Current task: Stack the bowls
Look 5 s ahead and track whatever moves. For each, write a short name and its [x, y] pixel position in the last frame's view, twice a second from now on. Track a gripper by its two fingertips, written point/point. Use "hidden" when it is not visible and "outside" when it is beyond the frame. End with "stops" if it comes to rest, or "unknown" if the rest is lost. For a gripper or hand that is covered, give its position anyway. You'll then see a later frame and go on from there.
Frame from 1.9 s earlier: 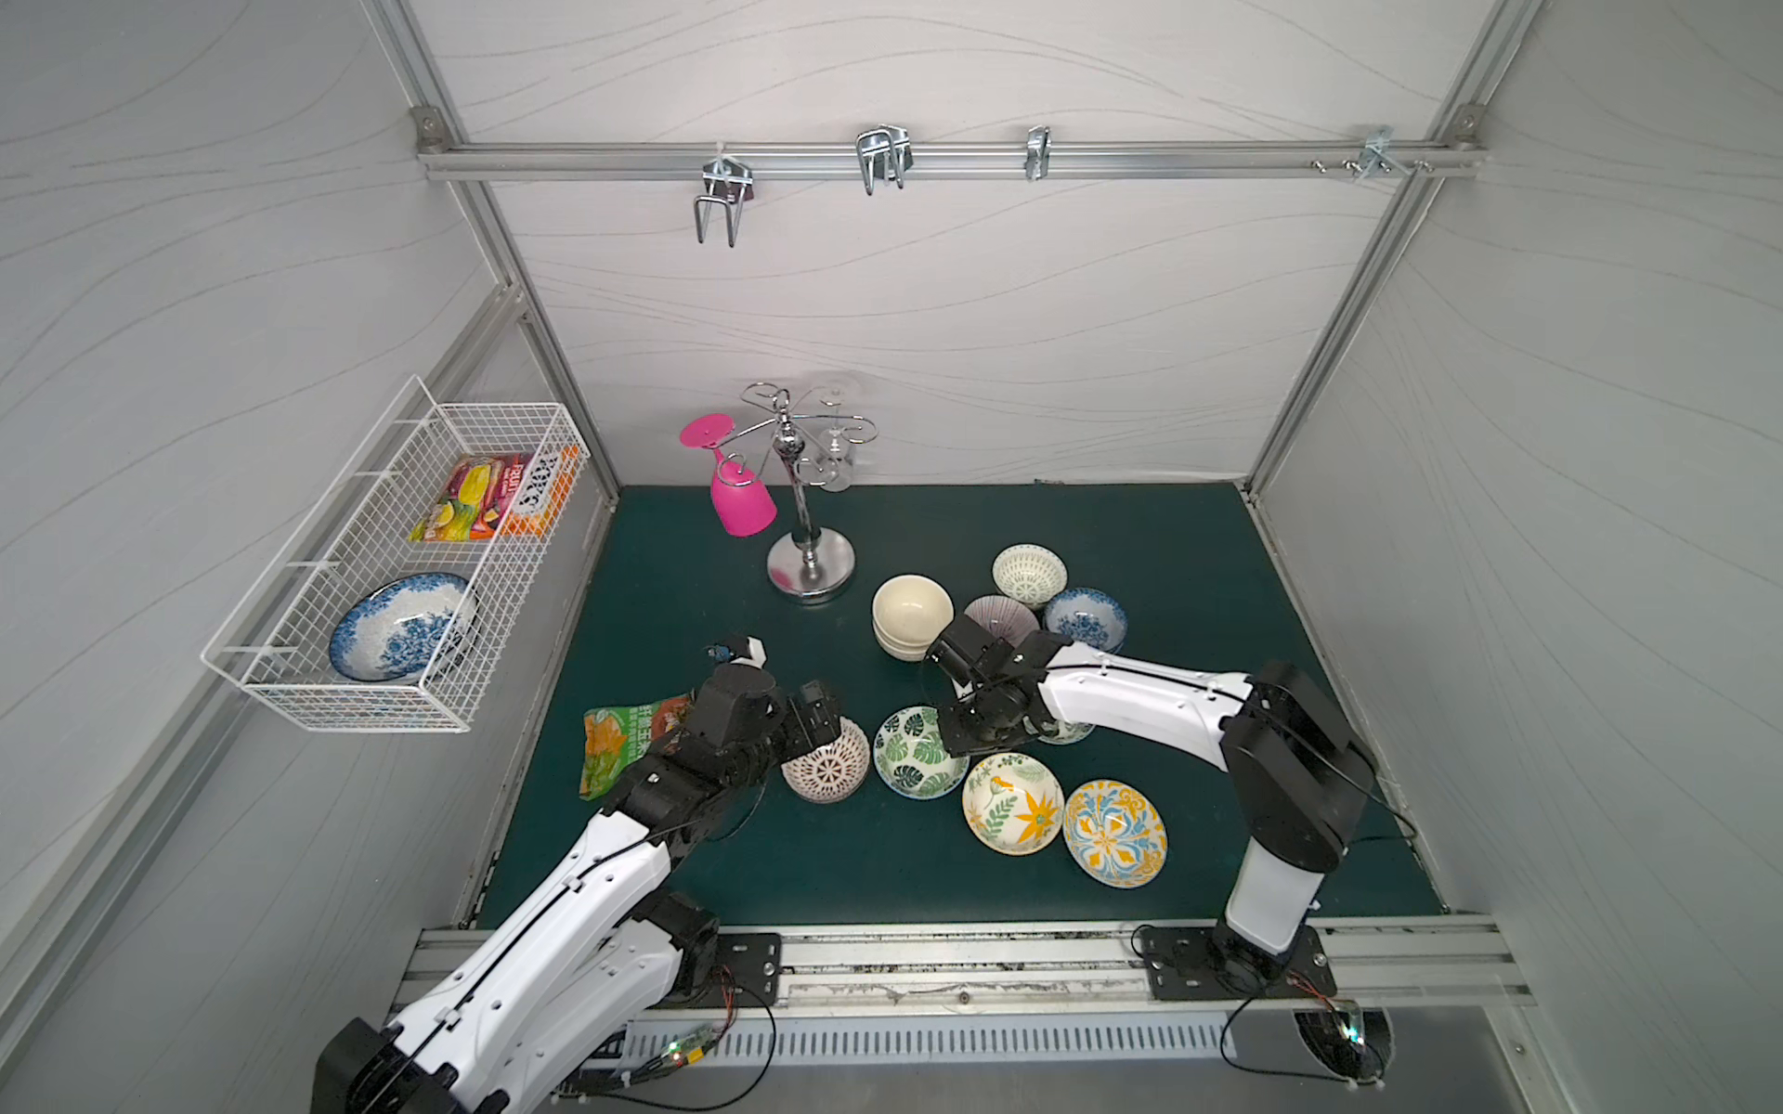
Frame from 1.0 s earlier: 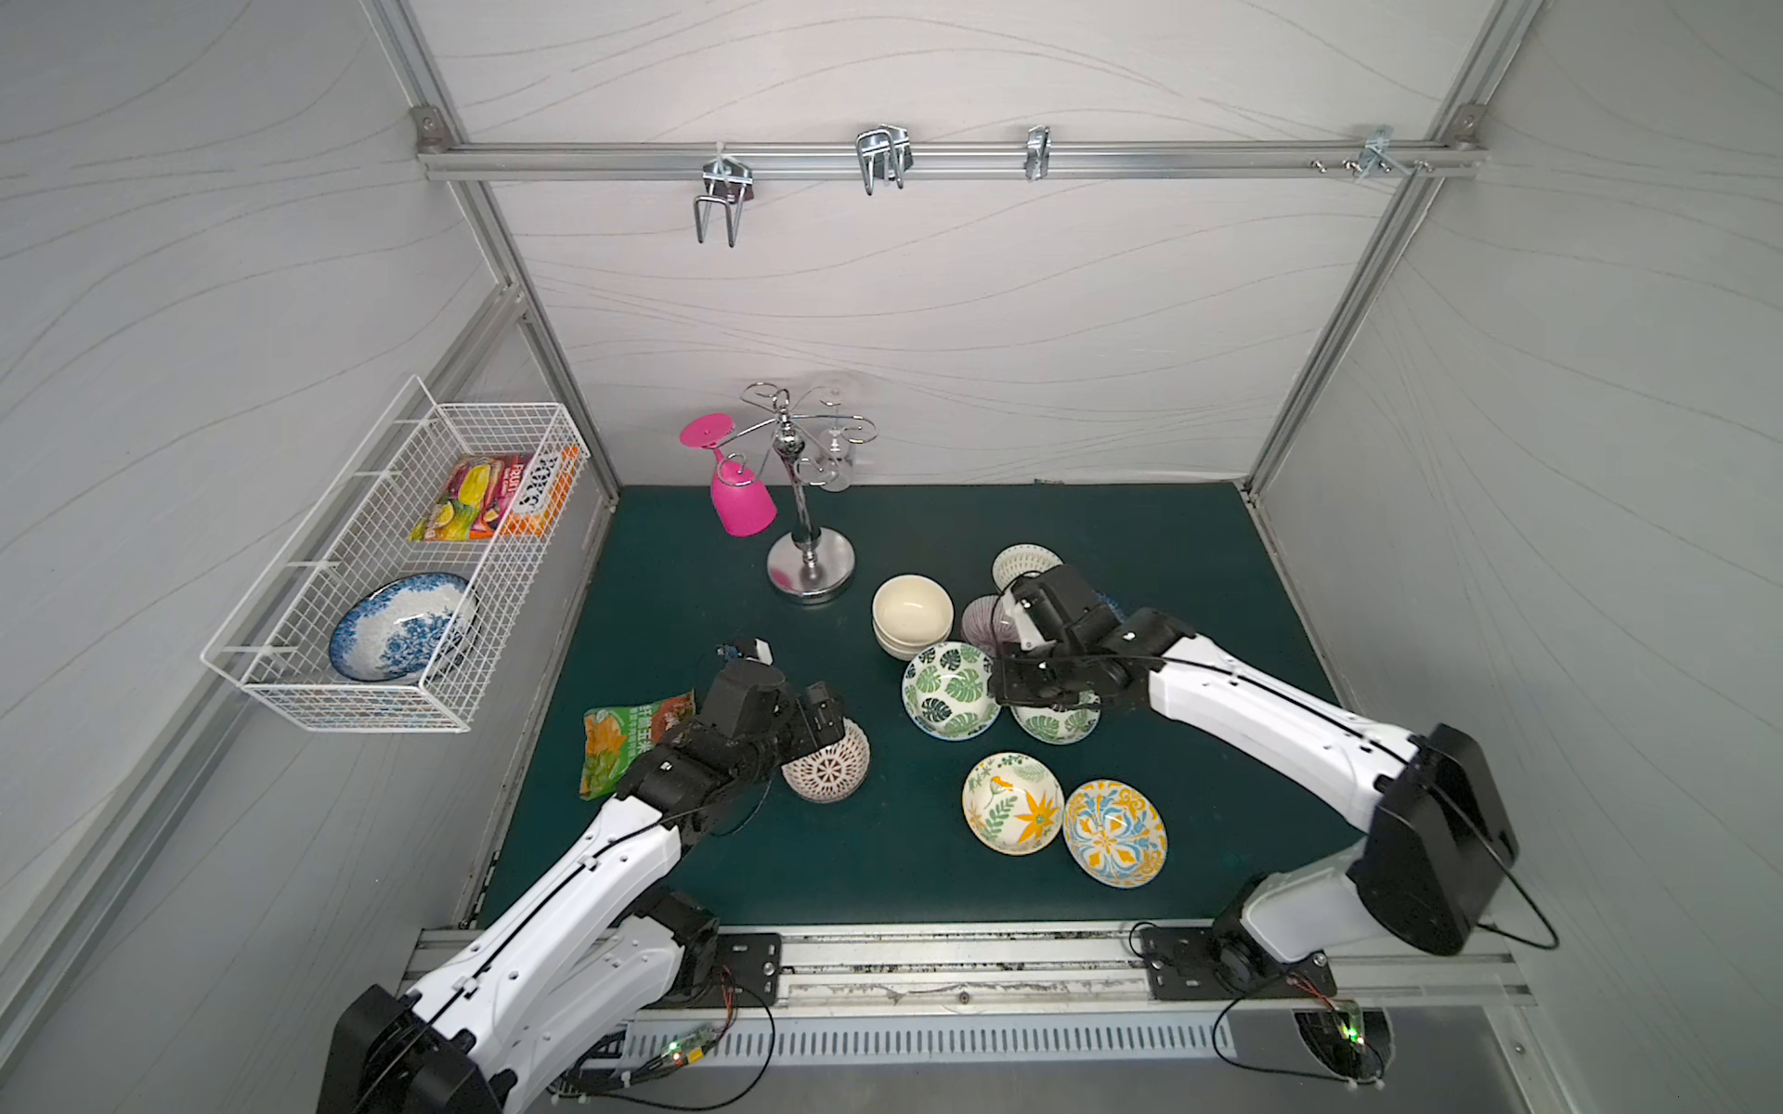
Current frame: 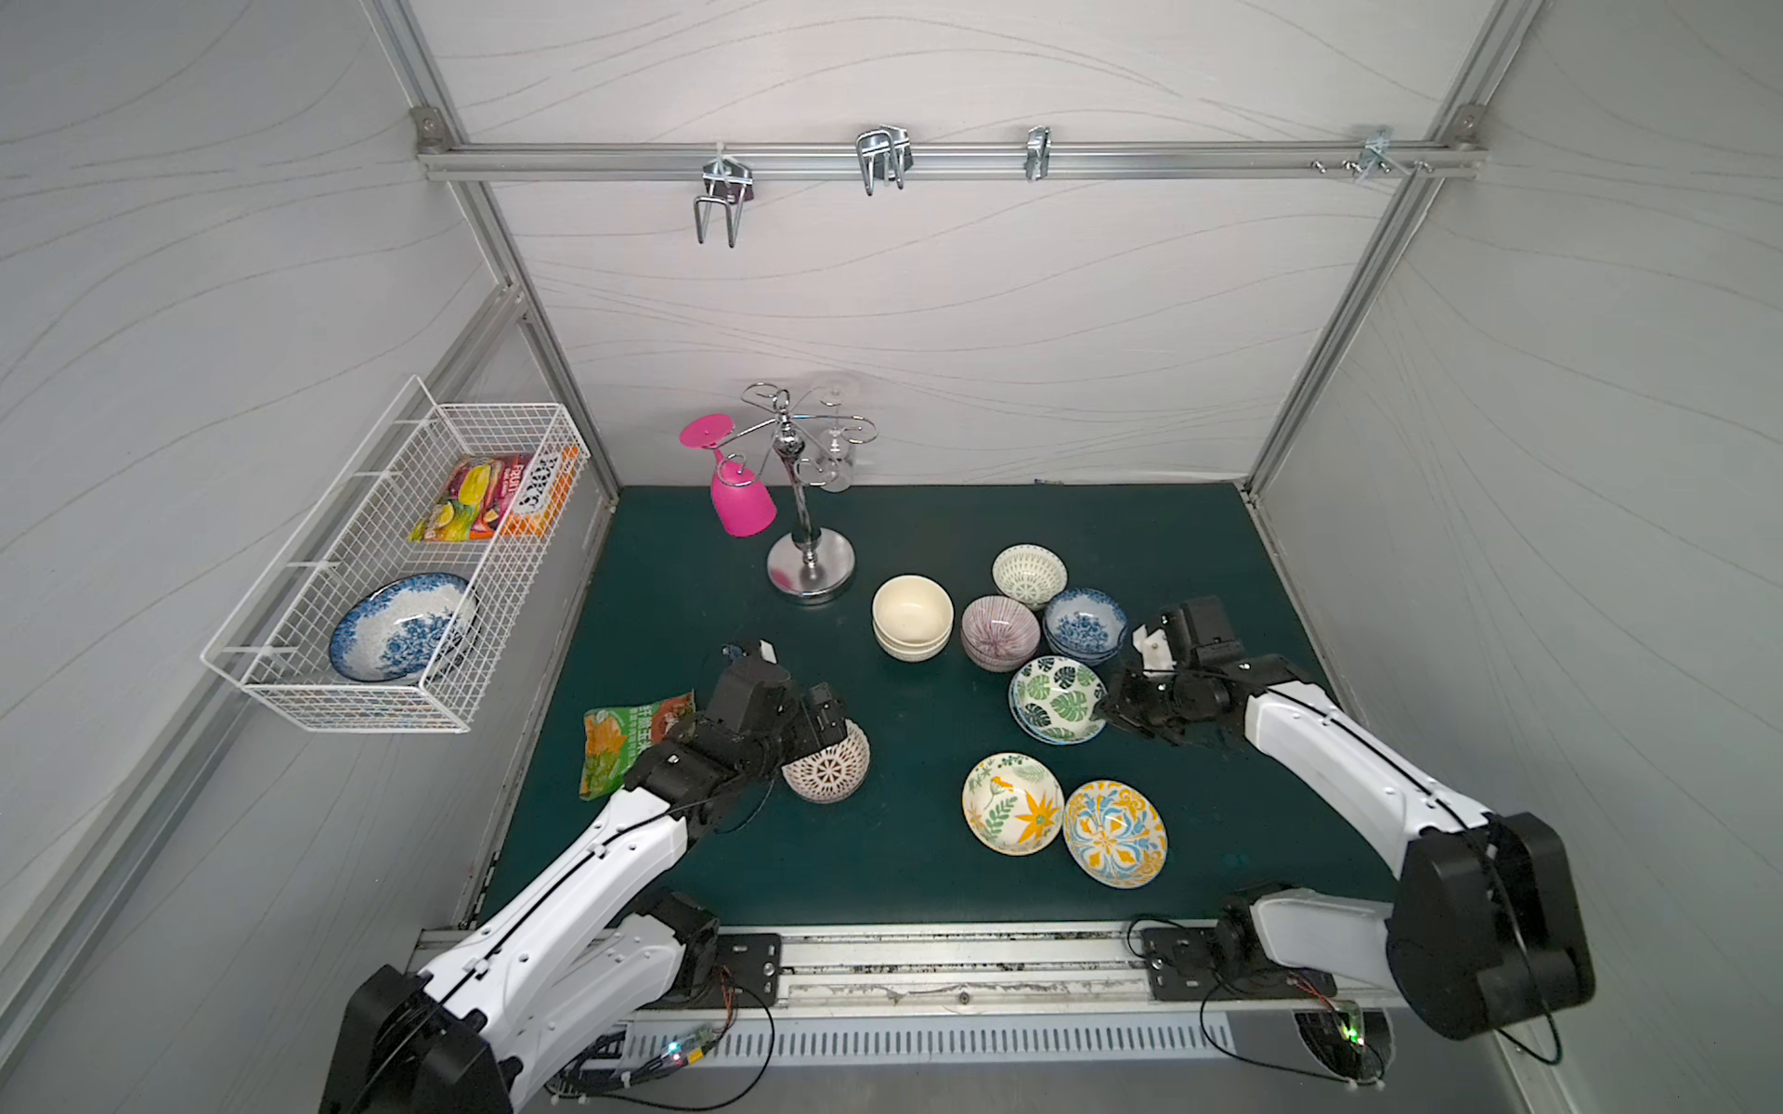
brown lattice-patterned bowl: [825, 758] [825, 758] [825, 758] [828, 756] [844, 751] [897, 724] [939, 701] stops
robot's left gripper: [780, 728]/[842, 703] [781, 722]/[842, 696] [744, 760]/[792, 722] [768, 781]/[793, 757] [803, 771]/[808, 768] [863, 748]/[868, 745] [903, 717]/[907, 715] [913, 712]/[927, 705] [893, 700]/[940, 682] [841, 704]/[907, 694] [841, 701]/[904, 688]
robot's right gripper: [1095, 710]/[1098, 712] [1087, 697]/[1101, 704] [1090, 669]/[1129, 688] [1111, 663]/[1160, 688] [1137, 654]/[1200, 689] [1134, 658]/[1196, 693] [1134, 659]/[1196, 694] [1127, 660]/[1191, 693] [1099, 592]/[1158, 620] [1065, 553]/[1110, 570] [1050, 554]/[1081, 564]

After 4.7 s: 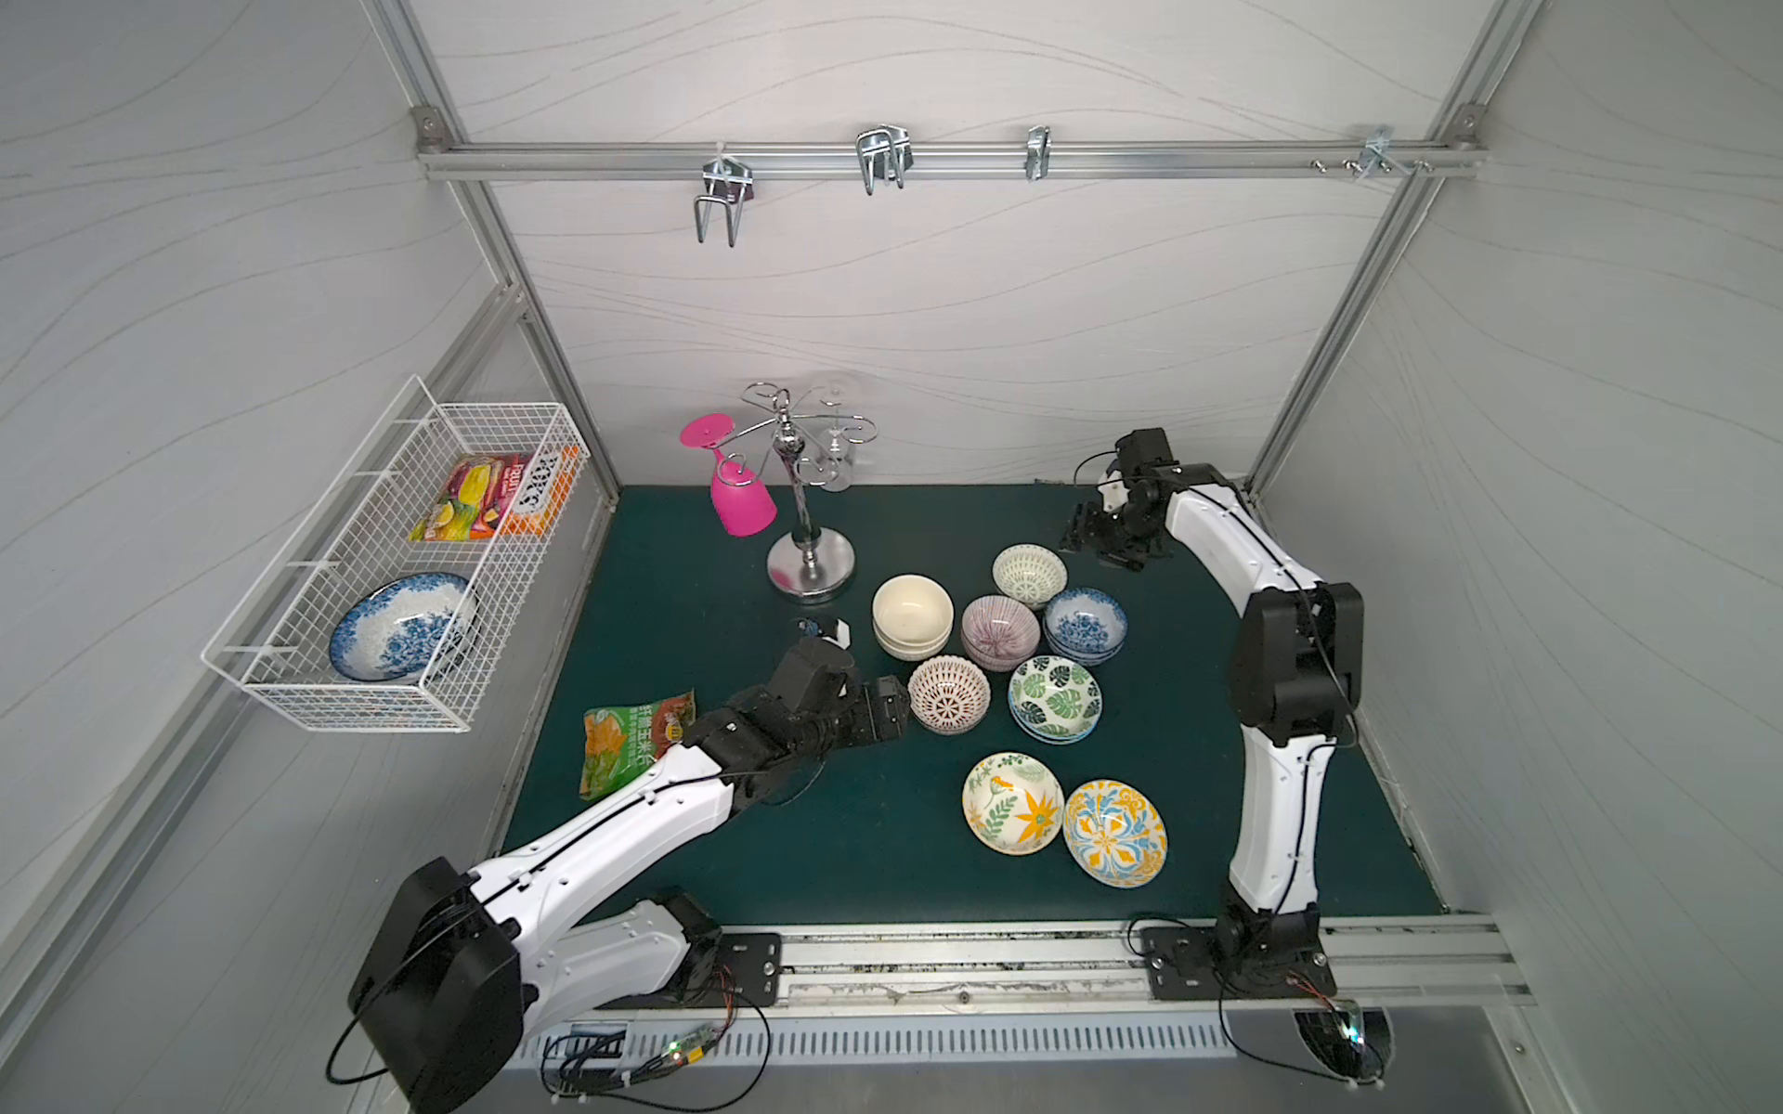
white bowl with green geometric pattern: [1028, 576] [1025, 576] [1014, 581] [992, 592] [970, 603] [963, 640] [954, 668] [948, 680] stops
robot's left gripper: [842, 706]/[907, 696] [834, 704]/[895, 688] [838, 705]/[898, 689] [839, 703]/[899, 688] [833, 699]/[893, 683] [826, 702]/[884, 684] [825, 702]/[883, 683] [825, 703]/[883, 685] [825, 703]/[883, 685] [827, 709]/[886, 692] [863, 772]/[922, 758]
robot's right gripper: [1059, 546]/[1098, 559] [1039, 571]/[1064, 577] [1044, 570]/[1050, 571] [1043, 544]/[1047, 545] [1001, 591]/[1006, 591] [1001, 649]/[1006, 649] [982, 665]/[987, 665] [981, 682]/[986, 682] [967, 681]/[992, 681] [982, 639]/[1045, 646] [1124, 709]/[1195, 738]

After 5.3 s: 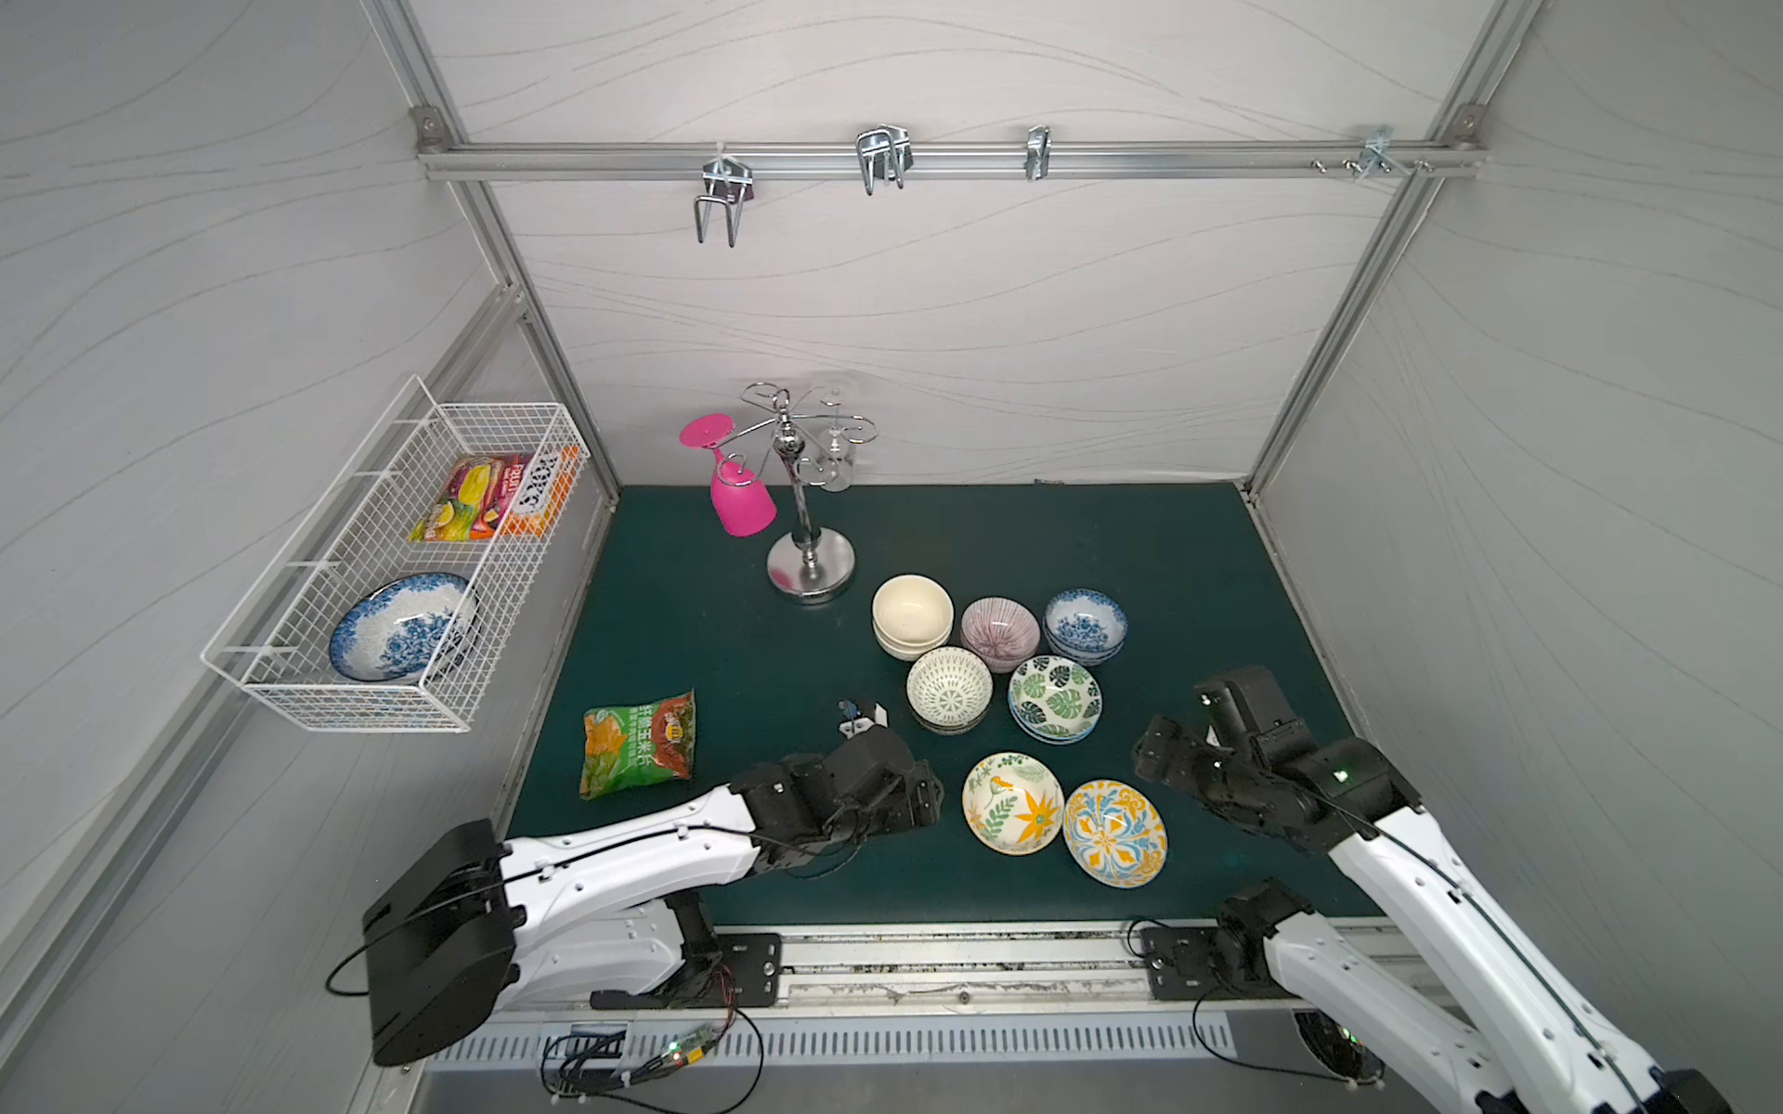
yellow and blue patterned bowl: [1114, 833] [1114, 833] [1114, 833] [1112, 833] [1112, 833] [1112, 833] [1118, 816] [1124, 800] [1082, 786] [1027, 774] [997, 769]
robot's left gripper: [882, 802]/[940, 790] [947, 812]/[992, 805] [971, 815]/[983, 813] [966, 806]/[971, 805] [956, 792]/[968, 789] [941, 789]/[992, 778] [927, 777]/[997, 763] [898, 767]/[970, 754] [850, 740]/[923, 728] [782, 732]/[856, 720] [781, 732]/[855, 720]
robot's right gripper: [1135, 753]/[1206, 791] [1136, 769]/[1206, 811] [1133, 766]/[1203, 808] [1128, 761]/[1196, 801] [1120, 768]/[1187, 804] [1122, 810]/[1172, 837] [1132, 831]/[1156, 844] [1162, 823]/[1166, 825] [1108, 789]/[1112, 791] [1041, 768]/[1045, 768] [1037, 766]/[1042, 766]

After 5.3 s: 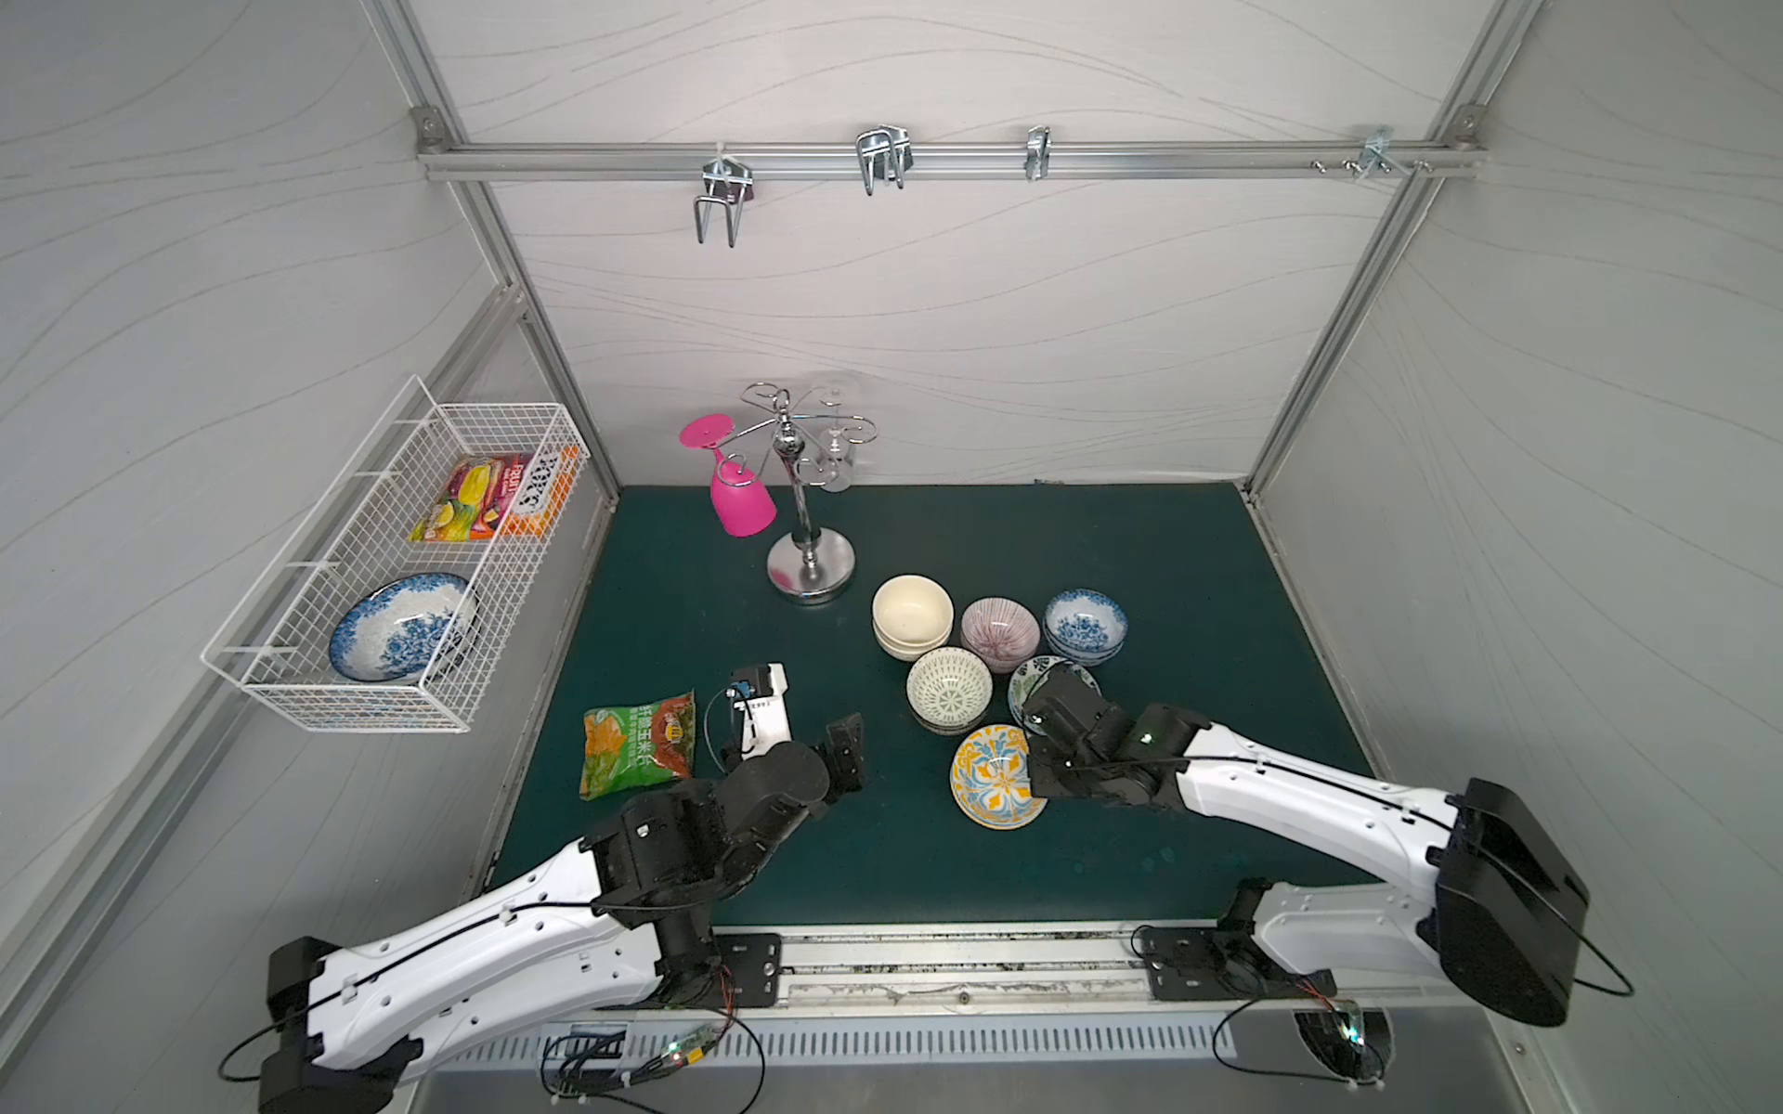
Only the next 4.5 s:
robot's left gripper: [785, 730]/[859, 719] [796, 730]/[872, 723] [803, 727]/[879, 720] [802, 722]/[879, 718] [790, 682]/[871, 683] [671, 660]/[749, 642] [667, 656]/[739, 647] [672, 650]/[740, 639] [695, 639]/[761, 635] [696, 639]/[762, 636]
robot's right gripper: [1039, 769]/[1043, 769] [1033, 771]/[1041, 771] [1025, 767]/[1043, 768] [1007, 755]/[1060, 756] [1064, 697]/[1128, 710] [1138, 676]/[1216, 689] [1177, 648]/[1252, 666] [1150, 636]/[1218, 644] stops

